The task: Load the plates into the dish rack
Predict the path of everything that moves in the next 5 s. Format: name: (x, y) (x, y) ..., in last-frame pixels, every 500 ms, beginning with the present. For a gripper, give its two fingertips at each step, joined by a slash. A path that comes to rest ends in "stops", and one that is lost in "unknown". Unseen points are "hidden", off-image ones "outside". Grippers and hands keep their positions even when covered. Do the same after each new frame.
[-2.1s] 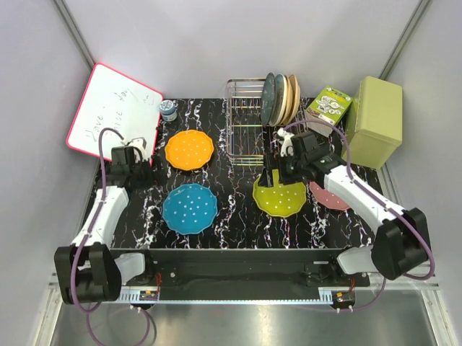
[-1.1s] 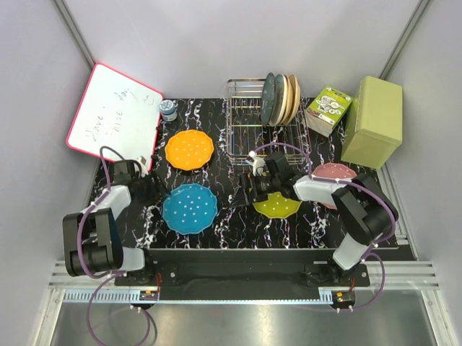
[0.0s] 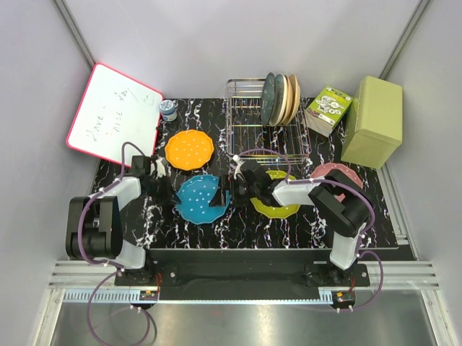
blue dotted plate: (203, 199) (202, 198) (202, 198) (202, 198) (201, 189) (215, 102) (240, 72) (255, 72) (259, 82) (259, 91) (260, 92)
robot's left gripper: (180, 202)/(180, 202) (180, 202)/(181, 202) (181, 203)/(181, 203) (180, 205)/(186, 204) (164, 169)/(180, 174) (150, 162)/(171, 172) (153, 172)/(174, 179) (155, 175)/(175, 182) (156, 176)/(176, 183) stops
robot's right gripper: (211, 205)/(226, 206) (210, 203)/(221, 204) (214, 204)/(220, 205) (218, 203)/(221, 203) (218, 192)/(221, 191) (234, 107)/(239, 105) (251, 81)/(256, 80) (262, 78)/(267, 78) (263, 94)/(267, 94) (265, 96)/(269, 96) (264, 100)/(268, 100)

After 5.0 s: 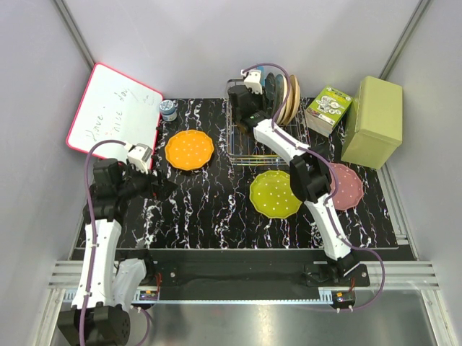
blue dotted plate: (260, 92) (260, 95) (261, 101) stops
orange dotted plate: (189, 150) (189, 150) (189, 150) (189, 150) (189, 150) (189, 150) (189, 154) (188, 183) (188, 187) (189, 188) (194, 194)
robot's left gripper: (158, 178)/(177, 185) (158, 178)/(177, 184) (157, 177)/(177, 183) (156, 175)/(176, 182) (173, 157)/(173, 157) (190, 152)/(190, 152) (196, 166)/(196, 166) (191, 205)/(191, 205) (191, 213)/(191, 213) (201, 199)/(201, 199) (205, 207)/(205, 207)
robot's right gripper: (264, 100)/(268, 100) (263, 103)/(267, 104) (260, 105)/(269, 106) (255, 99)/(267, 99) (244, 156)/(264, 140) (233, 183)/(251, 173) (230, 181)/(248, 180) (228, 184)/(245, 186) (226, 186)/(242, 188) (225, 184)/(240, 185) (228, 180)/(244, 181)

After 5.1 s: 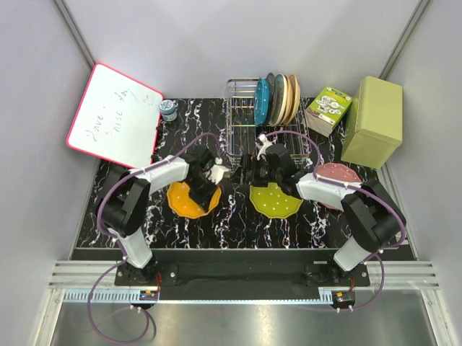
orange dotted plate: (194, 195) (198, 200) (199, 200) (199, 200) (198, 201) (197, 204) (196, 205) (196, 205) (197, 200) (193, 197) (191, 190)
robot's left gripper: (208, 211)/(208, 211) (208, 209)/(211, 212) (177, 195)/(190, 192) (164, 196)/(175, 190) (172, 203)/(176, 201) (175, 203)/(175, 203) (175, 201)/(176, 201) (174, 202)/(174, 202) (175, 201)/(175, 200) (172, 198)/(173, 198) (170, 186)/(183, 179)
robot's right gripper: (229, 180)/(245, 182) (232, 186)/(247, 188) (222, 189)/(236, 191) (210, 189)/(224, 190) (208, 190)/(222, 190) (206, 190)/(217, 190) (208, 216)/(217, 215) (206, 216)/(217, 218) (209, 205)/(216, 208) (208, 206)/(211, 207) (210, 195)/(213, 196)

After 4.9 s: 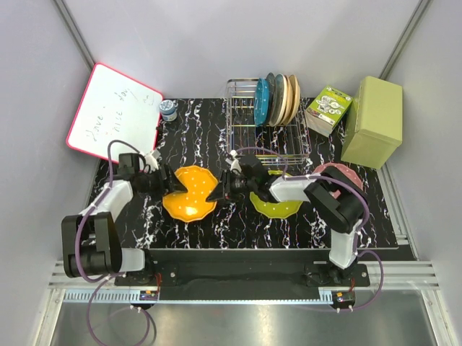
orange dotted plate: (191, 193) (201, 168) (225, 121) (246, 79) (251, 76) (246, 90) (247, 89) (250, 90) stops
robot's left gripper: (173, 196)/(186, 189) (140, 147)/(160, 148) (122, 155)/(147, 151) (122, 156)/(147, 152) (123, 157)/(147, 152) (124, 159)/(148, 153) (125, 160)/(148, 154) stops
robot's right gripper: (207, 200)/(209, 201) (216, 179)/(218, 178) (240, 101)/(245, 100) (255, 89)/(259, 89) (257, 89)/(260, 89) (251, 103)/(254, 103) (252, 100)/(256, 100) (257, 101)/(260, 101) (255, 104)/(258, 104) stops

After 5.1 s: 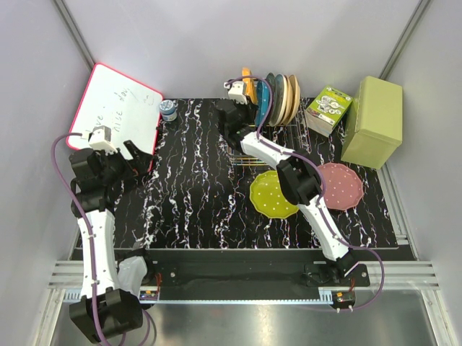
orange dotted plate: (249, 93) (250, 99) (254, 102) stops
green dotted plate: (276, 194) (276, 194) (276, 194) (276, 194) (276, 194) (276, 194) (276, 194) (274, 195) (257, 200) (239, 204) (231, 206)
robot's left gripper: (128, 161)/(150, 155) (131, 162)/(152, 156) (132, 162)/(153, 156) (136, 159)/(157, 156) (183, 175)/(202, 180) (204, 190)/(222, 194) (211, 176)/(228, 182) (200, 169)/(216, 176) (197, 180)/(214, 183) (193, 200)/(209, 196) (198, 209)/(208, 205)
robot's right gripper: (254, 105)/(257, 105) (254, 113)/(257, 113) (256, 102)/(263, 103) (251, 97)/(267, 99) (302, 134)/(321, 130) (296, 176)/(319, 172) (287, 189)/(308, 188) (281, 189)/(300, 190) (263, 199)/(281, 196) (242, 200)/(259, 196) (238, 202)/(254, 202)

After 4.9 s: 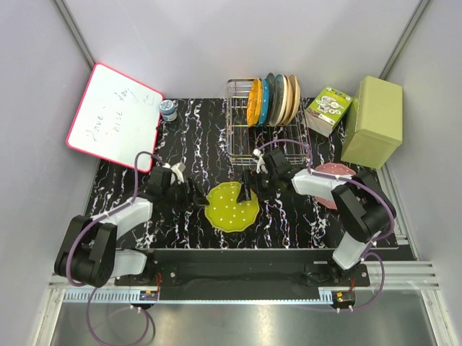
green dotted plate: (232, 206) (229, 207) (230, 209) (231, 210) (234, 204) (216, 149) hidden (224, 77) (236, 79) hidden hidden
robot's left gripper: (197, 206)/(208, 202) (203, 209)/(210, 207) (206, 208)/(207, 208) (210, 210)/(211, 210) (186, 183)/(204, 182) (113, 157)/(142, 150) (102, 167)/(131, 157) (114, 171)/(142, 163) (116, 170)/(144, 163) (120, 171)/(148, 165) (123, 172)/(150, 166)
robot's right gripper: (238, 201)/(255, 200) (239, 199)/(252, 204) (238, 201)/(249, 206) (240, 210)/(246, 213) (246, 206)/(249, 206) (224, 151)/(228, 150) (219, 111)/(224, 109) (226, 92)/(230, 91) (240, 82)/(245, 82) (246, 91)/(251, 90) (249, 92)/(253, 91)

